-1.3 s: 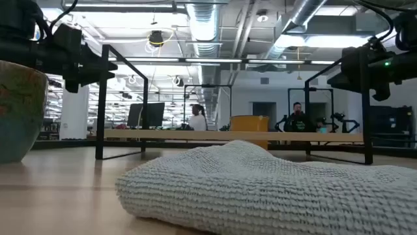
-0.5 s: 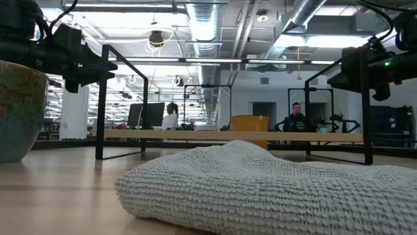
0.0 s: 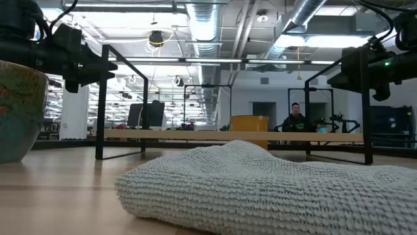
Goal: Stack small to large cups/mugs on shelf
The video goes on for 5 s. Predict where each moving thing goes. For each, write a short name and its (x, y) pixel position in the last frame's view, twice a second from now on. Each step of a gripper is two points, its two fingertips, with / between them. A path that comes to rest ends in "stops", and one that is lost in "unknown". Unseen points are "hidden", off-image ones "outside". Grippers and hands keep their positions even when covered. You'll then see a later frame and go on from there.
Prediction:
robot's right gripper: (327, 82)/(331, 86) (327, 82)/(331, 86) (327, 82)/(331, 86) (327, 82)/(331, 86) (327, 82)/(331, 86) (327, 82)/(331, 86) (327, 82)/(332, 86) (328, 70)/(332, 74) (342, 11)/(344, 16) outside outside

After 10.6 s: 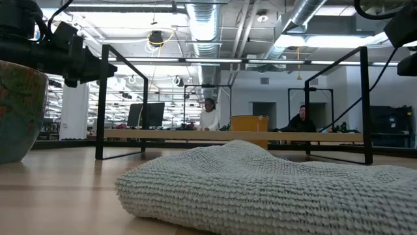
white mug: hidden hidden (412, 55) (407, 24) (386, 9) (336, 3) (263, 3) (235, 19) (243, 44) (261, 65) (281, 85)
robot's right gripper: outside outside outside outside outside outside outside (250, 25)/(250, 25) (250, 43)/(250, 43) (267, 70)/(267, 70) (272, 73)/(272, 73)

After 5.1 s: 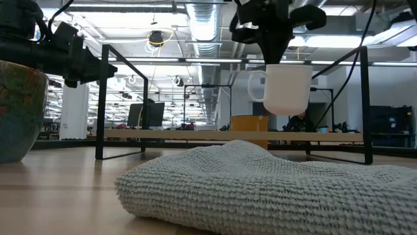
white mug: (285, 89) (284, 97) (284, 105) (285, 107) (286, 106) (277, 106) (274, 106) (274, 106) (274, 106) (274, 106) (279, 106)
robot's right gripper: (271, 73)/(271, 73) (268, 72)/(268, 72) (266, 94)/(266, 94) (264, 89)/(264, 89) (267, 89)/(259, 89) (255, 89)/(247, 88) (256, 85)/(249, 84) (238, 60)/(231, 59) (235, 58)/(227, 57) (243, 82)/(236, 82) (257, 90)/(249, 91)

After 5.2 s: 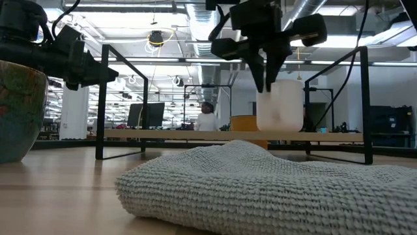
robot's right gripper: (267, 91)/(259, 91) (280, 90)/(271, 92) (284, 90)/(275, 91) (233, 64)/(227, 65) (213, 39)/(214, 42) (232, 58)/(236, 61) (253, 80)/(258, 81) (261, 101)/(266, 101) (261, 102)/(272, 102) (252, 100)/(267, 102) (249, 100)/(264, 102)

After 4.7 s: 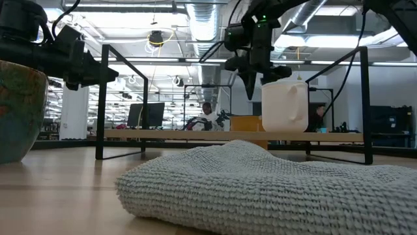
yellow-orange mug: (249, 134) (249, 134) (248, 134) (248, 134) (248, 134) (248, 134) (246, 133) (244, 127) (247, 107) (245, 87) (234, 74)
robot's right gripper: (249, 99)/(262, 101) (256, 110)/(272, 111) (254, 116)/(270, 118) (254, 116)/(271, 118) (254, 120)/(271, 121) (257, 129)/(269, 130) (259, 128)/(261, 128) (257, 124)/(258, 124) (256, 103)/(257, 103) (252, 78)/(253, 78) (234, 65)/(234, 65)

